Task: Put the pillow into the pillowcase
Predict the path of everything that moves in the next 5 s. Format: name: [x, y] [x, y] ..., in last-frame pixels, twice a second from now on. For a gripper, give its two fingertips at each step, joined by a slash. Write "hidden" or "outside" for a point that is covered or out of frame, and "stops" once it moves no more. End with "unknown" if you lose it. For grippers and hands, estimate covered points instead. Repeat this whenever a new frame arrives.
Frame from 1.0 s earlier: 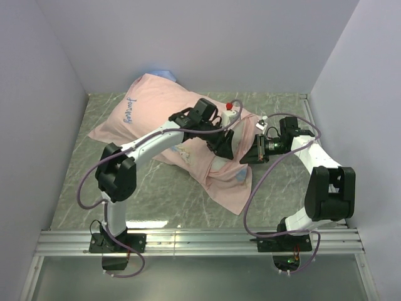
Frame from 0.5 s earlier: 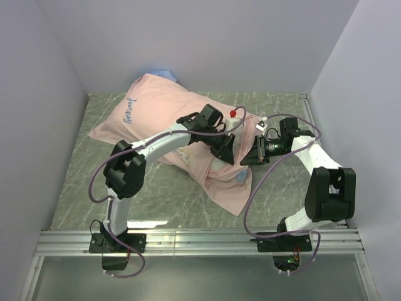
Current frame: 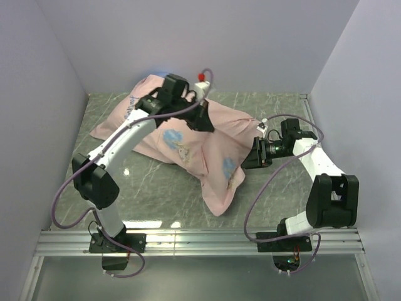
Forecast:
pink and blue Elsa pillowcase: [179, 134] [180, 135] [180, 135] [179, 135] [179, 135] [178, 135] [178, 136] [178, 137] [177, 138] [175, 140] [174, 140]
robot's left gripper: [214, 130]/[214, 130] [192, 141]/[196, 144] [188, 123]/[195, 130] [205, 143]/[215, 154] [212, 143]/[215, 146] [214, 137]/[214, 137] [214, 142]/[214, 142] [218, 142]/[218, 142] [215, 144]/[215, 144] [221, 141]/[231, 151] [96, 121]/[119, 128]
robot's right gripper: [241, 166]/[244, 167] [243, 145]/[252, 144] [226, 145]/[229, 145] [229, 157]/[233, 157] [229, 150]/[232, 149] [227, 148]/[230, 148] [209, 140]/[213, 141] [230, 148]/[232, 147] [214, 145]/[218, 146] [237, 140]/[244, 142] [251, 171]/[267, 168]

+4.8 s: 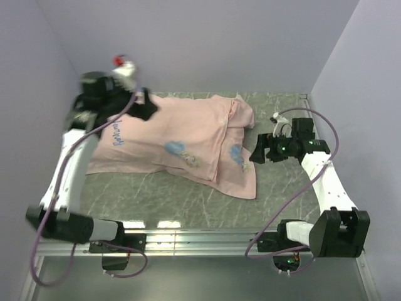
pink and blue Elsa pillowcase: [174, 140] [174, 140] [174, 140] [181, 138] [184, 128] [192, 152] [185, 142] [182, 139] stops
robot's left gripper: [142, 100]/[161, 109] [69, 156]/[90, 159] [78, 164]/[95, 169] [96, 168]/[96, 168] [81, 125]/[81, 125] [67, 100]/[67, 100] [71, 94]/[89, 92] [102, 147]/[120, 150] [119, 139]/[134, 144] [122, 132]/[137, 136] [125, 137]/[140, 140]
robot's right gripper: [250, 159]/[265, 156] [245, 183]/[262, 180] [240, 178]/[254, 179] [257, 173]/[257, 173] [283, 128]/[283, 128] [299, 110]/[299, 110] [300, 93]/[316, 100] [246, 152]/[261, 149] [253, 103]/[257, 103] [243, 106]/[245, 106] [271, 74]/[287, 73]

